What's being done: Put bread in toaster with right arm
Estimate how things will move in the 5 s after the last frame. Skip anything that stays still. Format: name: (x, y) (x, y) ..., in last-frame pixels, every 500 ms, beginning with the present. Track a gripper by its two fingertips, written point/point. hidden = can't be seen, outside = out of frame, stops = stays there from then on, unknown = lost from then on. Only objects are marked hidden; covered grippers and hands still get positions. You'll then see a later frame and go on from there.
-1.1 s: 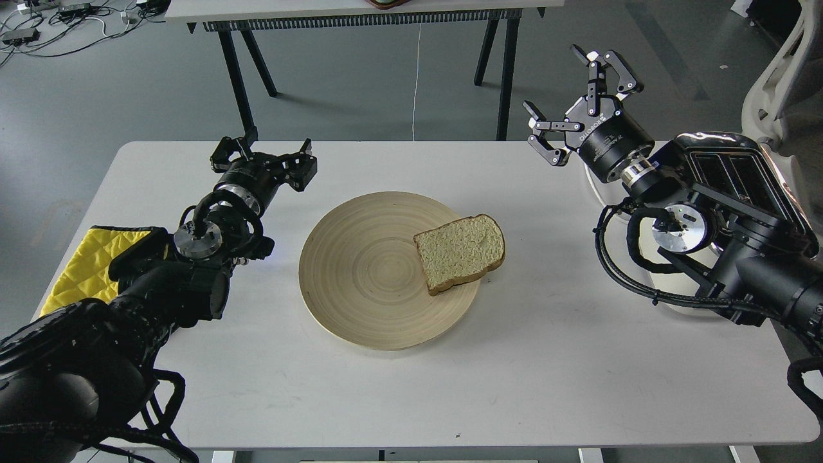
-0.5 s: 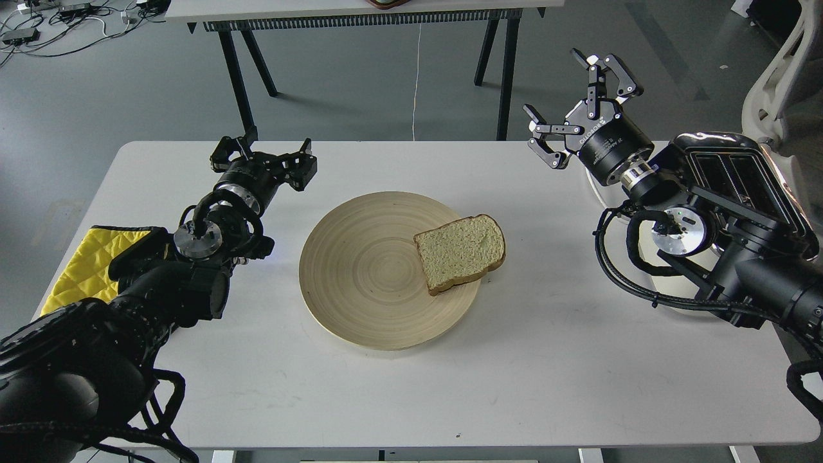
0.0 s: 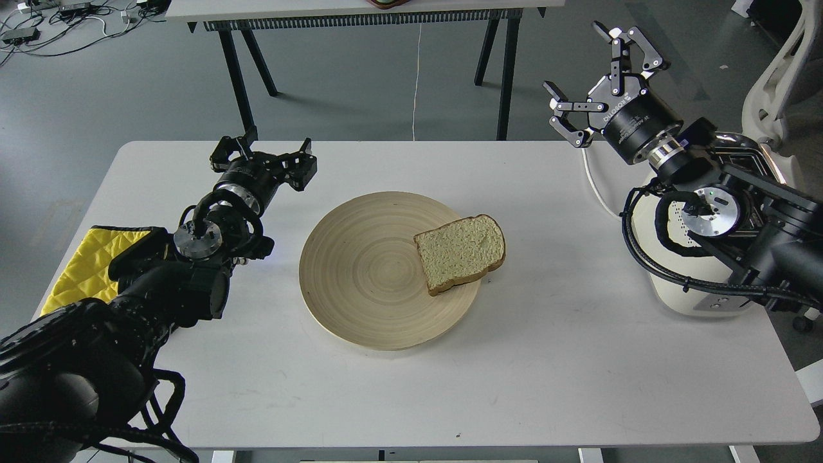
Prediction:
slice of bread: (459, 253) (459, 253) (459, 253) (459, 253) (459, 253) (459, 253) (458, 249) (474, 196) (595, 23) (737, 83) (745, 145)
robot's right gripper: (601, 22)/(556, 78) (544, 59)/(553, 105) (516, 156)/(538, 188) (495, 197)/(518, 225) (491, 214)/(508, 234) (484, 229)/(495, 241) (485, 238)/(488, 241) (480, 176)/(481, 178) outside (774, 72)/(776, 72) (773, 126)/(775, 126)

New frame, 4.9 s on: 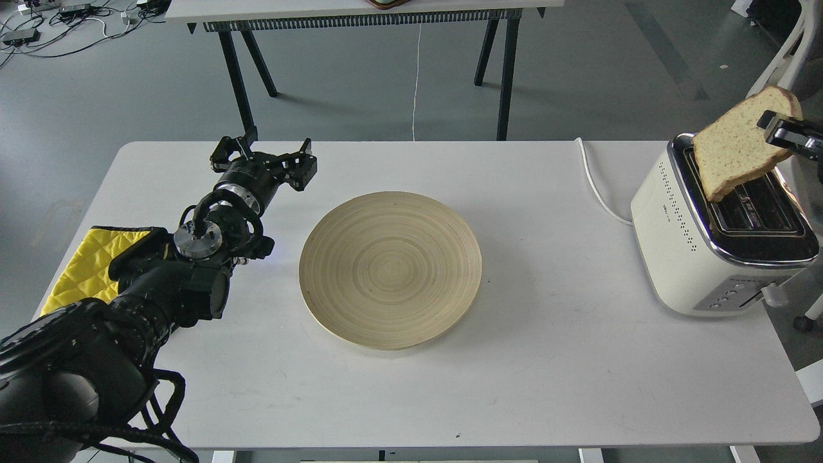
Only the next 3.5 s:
slice of bread: (743, 144) (755, 152) (770, 148) (760, 166) (742, 179) (730, 188) stops
robot's right gripper: (771, 119)/(773, 119) (789, 125)/(792, 125) (797, 119)/(800, 120) (787, 138)/(791, 139) (759, 138)/(796, 149) (728, 73)/(772, 98) (568, 30)/(562, 88) (524, 98)/(499, 151)

